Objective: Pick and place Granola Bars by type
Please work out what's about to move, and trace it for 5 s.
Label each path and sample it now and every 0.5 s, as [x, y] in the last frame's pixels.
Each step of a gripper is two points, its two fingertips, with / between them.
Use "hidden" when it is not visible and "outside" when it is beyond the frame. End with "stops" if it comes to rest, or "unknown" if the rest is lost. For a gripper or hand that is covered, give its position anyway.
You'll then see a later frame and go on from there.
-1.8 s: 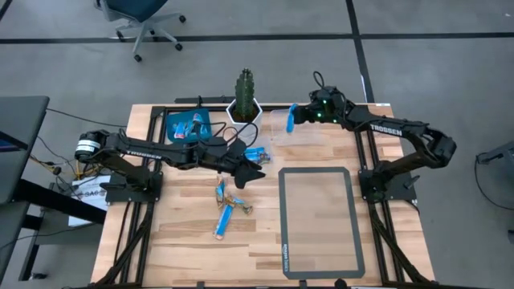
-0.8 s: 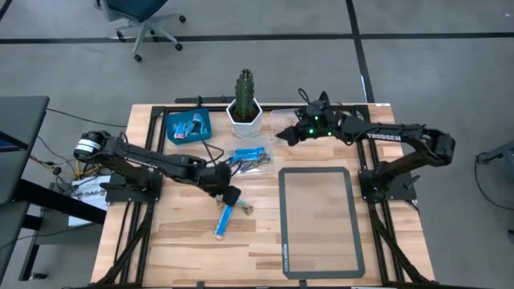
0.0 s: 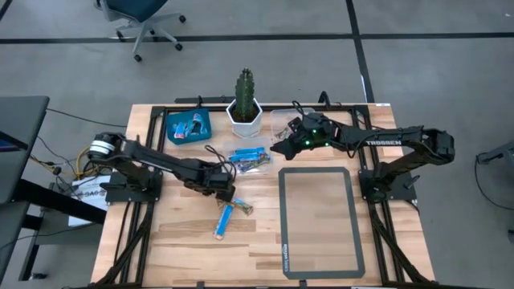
blue and gold granola bar: [220, 193] [219, 193] [219, 193] [224, 185] [236, 167] [253, 158] [260, 156] [262, 154] [263, 153] [264, 153] [269, 155]
robot's left gripper: [210, 190]/[220, 194] [212, 194]/[221, 198] [217, 196]/[220, 197] [212, 195]/[214, 196] [231, 175]/[233, 176] [256, 164]/[257, 165] [263, 161]/[263, 162] [267, 156]/[268, 157] [268, 156]/[269, 157] [266, 156]/[267, 158] [264, 153]/[268, 156]
robot's right gripper: [270, 149]/[274, 146] [270, 149]/[274, 146] [270, 149]/[273, 146] [269, 149]/[271, 147] [267, 149]/[269, 147] [264, 143]/[265, 142] [263, 146]/[263, 144] [263, 147]/[263, 144] [263, 146]/[263, 145] [264, 142]/[264, 142] [267, 146]/[267, 146]

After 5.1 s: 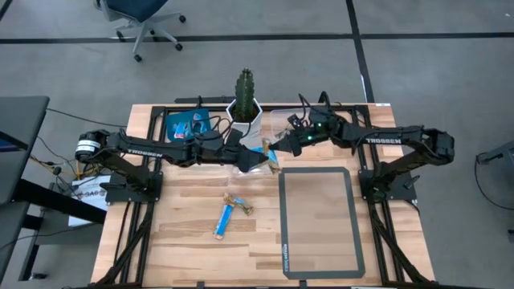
blue and gold granola bar: [271, 156] [286, 146] [295, 122] [295, 125] [295, 128] stops
bright blue granola bar: [224, 220] [224, 220] [224, 220] [224, 220] [224, 220] [224, 220] [224, 220] [224, 220] [223, 219] [225, 218] [241, 191]
robot's left gripper: [265, 155]/[268, 158] [263, 161]/[267, 164] [263, 164]/[266, 167] [263, 167]/[266, 170] [248, 190]/[254, 193] [220, 207]/[229, 209] [217, 215]/[227, 218] [217, 217]/[227, 221] [220, 218]/[223, 220] [224, 217]/[225, 218] [236, 191]/[237, 192]
robot's right gripper: [269, 147]/[269, 147] [287, 133]/[287, 133] [297, 116]/[297, 116] [295, 116]/[299, 115] [288, 126]/[292, 124] [277, 141]/[281, 138] [272, 149]/[275, 147] [271, 154]/[273, 152] [271, 154]/[273, 152] [271, 156]/[272, 154] [269, 158]/[271, 156]

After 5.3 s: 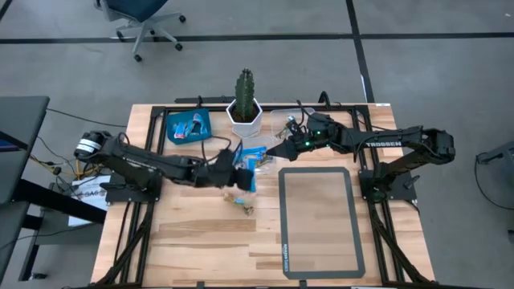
bright blue granola bar: [251, 175] [262, 159] [264, 158] [264, 158] [265, 158] [265, 159] [266, 160] [273, 165] [288, 147] [302, 123] [304, 119]
robot's left gripper: [251, 175]/[252, 176] [265, 158]/[266, 158] [267, 156]/[267, 156] [266, 157]/[267, 157] [269, 154]/[269, 155] [269, 153]/[269, 154] [266, 154]/[269, 154] [266, 157]/[270, 159] [263, 165]/[268, 167] stops
robot's right gripper: [267, 153]/[267, 152] [265, 150]/[266, 149] [265, 149]/[265, 148] [264, 145]/[264, 144] [265, 148]/[265, 146] [265, 149]/[264, 148] [265, 148]/[264, 148] [268, 158]/[268, 158] [285, 144]/[285, 144] [304, 113]/[304, 113] [305, 111]/[306, 111]

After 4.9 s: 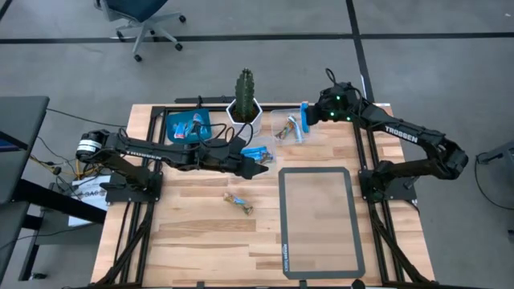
blue and gold granola bar: [239, 204] [239, 204] [239, 204] [239, 204] [239, 204] [239, 204] [239, 204] [240, 204] [251, 203] [265, 191] [279, 179]
robot's left gripper: [263, 167]/[268, 169] [263, 167]/[268, 169] [263, 168]/[268, 170] [250, 191]/[253, 198] [235, 190]/[235, 201] [233, 195]/[232, 206] [234, 196]/[233, 206] [238, 203]/[238, 205] [249, 205]/[249, 206] [265, 191]/[266, 192] [282, 174]/[283, 174]
robot's right gripper: [305, 111]/[306, 111] [305, 111]/[308, 110] [301, 114]/[305, 113] [286, 138]/[287, 136] [283, 172]/[283, 169] [284, 183]/[283, 179] [283, 182]/[283, 179] [283, 181]/[282, 177] [287, 175]/[289, 172] [293, 173]/[294, 172] [297, 164]/[297, 164]

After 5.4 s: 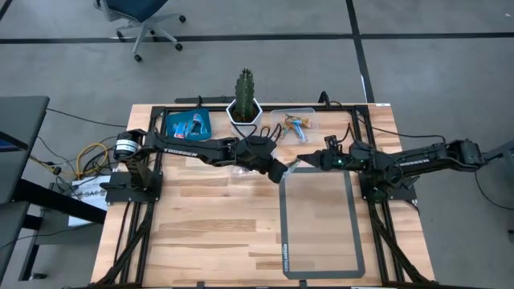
blue and gold granola bar: [290, 169] [292, 167] [295, 161] [296, 153] [296, 150] [296, 150] [296, 150] [300, 136] [305, 125] [310, 121] [309, 126]
robot's left gripper: [286, 168]/[286, 168] [291, 165]/[291, 165] [294, 160]/[294, 160] [295, 150]/[295, 150] [297, 147]/[297, 148] [297, 148]/[297, 148] [295, 152]/[296, 153] [293, 161]/[297, 164] [291, 171]/[295, 174] stops
robot's right gripper: [297, 157]/[297, 157] [299, 150]/[298, 149] [303, 140]/[301, 139] [302, 147]/[299, 145] [302, 143]/[300, 142] [294, 143]/[293, 143] [290, 144]/[290, 143] [293, 131]/[293, 131] [304, 116]/[305, 116] [305, 114]/[308, 115] [304, 114]/[309, 115]

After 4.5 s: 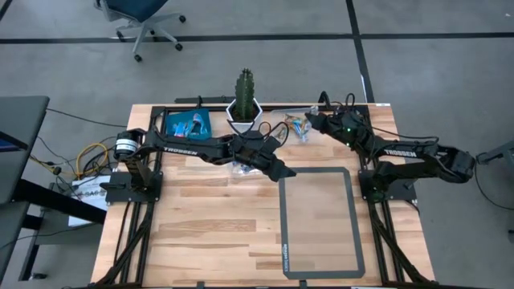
blue and gold granola bar: [310, 121] [309, 126] [307, 132] [307, 134] [307, 134] [307, 134] [306, 134] [304, 131] [301, 129] stops
robot's left gripper: [292, 172]/[295, 175] [292, 171]/[296, 174] [292, 171]/[296, 174] [268, 153]/[274, 160] [255, 160]/[260, 166] [256, 161]/[260, 166] [256, 161]/[260, 166] [256, 162]/[260, 167] stops
robot's right gripper: [305, 114]/[308, 115] [304, 114]/[309, 115] [300, 109]/[305, 109] [308, 131]/[309, 127] [311, 141]/[315, 141] [307, 147]/[311, 148] [303, 149]/[303, 149] [302, 145]/[302, 145] [298, 134]/[298, 134] [286, 126]/[286, 126] [293, 157]/[293, 157]

